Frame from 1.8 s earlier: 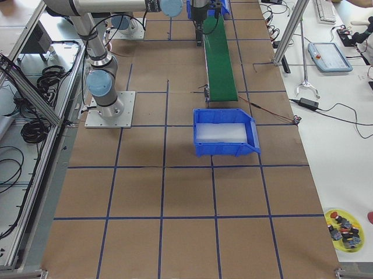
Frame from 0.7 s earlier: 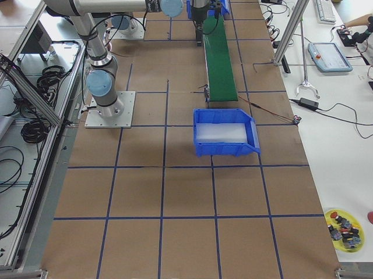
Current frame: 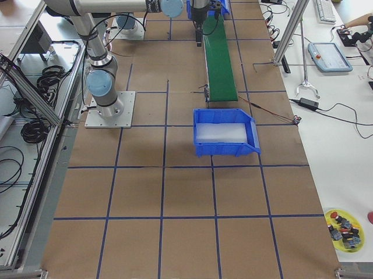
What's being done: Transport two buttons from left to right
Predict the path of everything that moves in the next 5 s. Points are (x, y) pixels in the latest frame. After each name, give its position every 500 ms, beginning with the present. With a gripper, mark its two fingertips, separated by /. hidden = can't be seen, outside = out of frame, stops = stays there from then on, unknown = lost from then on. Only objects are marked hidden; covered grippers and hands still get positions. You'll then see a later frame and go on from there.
robot's left gripper: outside outside outside outside outside/(197, 4) (197, 4)/(196, 10) (197, 7)/(196, 11) (199, 4)/(199, 7) outside outside outside

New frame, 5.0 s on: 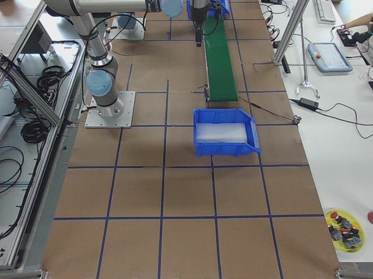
yellow-capped push button: hidden hidden hidden (215, 24) (215, 26) (216, 28) (216, 30) (216, 32) (217, 35) (217, 37) (217, 39)
robot's left gripper: outside (215, 13)/(216, 16) (214, 24)/(215, 27) (215, 21)/(217, 25) (216, 8)/(218, 15) outside/(218, 0) outside outside outside outside outside/(212, 5)

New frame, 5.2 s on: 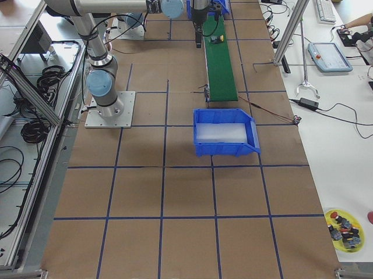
yellow-capped push button: (217, 40) (218, 42) (218, 44) (219, 46) (219, 48) (219, 51) (220, 53) (220, 55) (220, 57) (221, 59) (221, 62)
robot's left gripper: (210, 2)/(210, 7) (209, 5)/(210, 10) (210, 7)/(210, 10) outside/(213, 2) outside outside outside/(218, 0) (215, 9)/(216, 12) (214, 18)/(215, 21) (214, 20)/(215, 23) (216, 9)/(218, 16)
robot's right gripper: (200, 36)/(199, 48) (200, 36)/(199, 48) (200, 37)/(199, 48) (199, 36)/(199, 48) (199, 36)/(199, 48) (199, 37)/(198, 48) (199, 37)/(198, 49) (200, 39)/(199, 51) (200, 40)/(199, 51) (201, 45)/(200, 56) (209, 48)/(209, 60)

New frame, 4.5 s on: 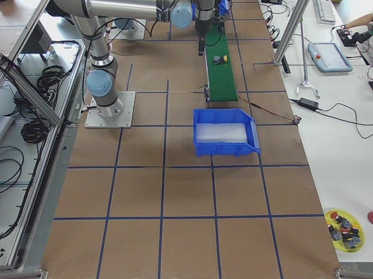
yellow-capped push button: (221, 59) (221, 62) (221, 64) (222, 67) (222, 69) (222, 72) (223, 74) (225, 78) (227, 83) (229, 88) (224, 103)
robot's left gripper: (214, 20)/(215, 23) (216, 10)/(218, 17) outside/(217, 2) outside outside stops
robot's right gripper: (201, 45)/(200, 56) (208, 48)/(208, 59) (219, 54)/(220, 65) (226, 55)/(227, 67) (222, 61)/(224, 72) (220, 65)/(222, 77) (220, 69)/(221, 80) (222, 75)/(223, 80) (226, 73)/(226, 78) (226, 102)/(227, 108) (223, 123)/(224, 129)

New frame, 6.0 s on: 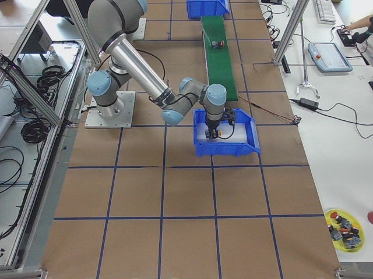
red-capped push button: (218, 45) (219, 47) (219, 50) (219, 52) (220, 54) (220, 57) (220, 59) (221, 62) (221, 64) (222, 67) (222, 69)
robot's right gripper: (211, 133)/(212, 139) (209, 130)/(212, 141) (214, 124)/(217, 139) (218, 104)/(219, 120) (221, 80)/(222, 94) (220, 57)/(221, 68) (217, 50)/(217, 61) (216, 52)/(215, 63) (218, 58)/(218, 69) (221, 65)/(221, 76) (222, 67)/(222, 79)

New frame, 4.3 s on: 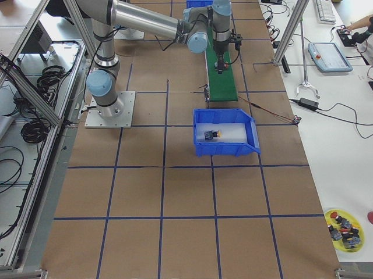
red-capped push button: (221, 66) (222, 68) (222, 71) (223, 74) (223, 76) (223, 78) (228, 76) (232, 86) (234, 106) (236, 125) (234, 132)
robot's right gripper: (220, 63)/(220, 74) (222, 67)/(222, 78) (222, 67)/(222, 79) (223, 68)/(223, 80) (222, 71)/(222, 83) (221, 76)/(221, 84) (225, 74)/(225, 79) (231, 78)/(232, 84) (231, 106)/(234, 113) (233, 124)/(236, 131) (231, 131)/(234, 138)

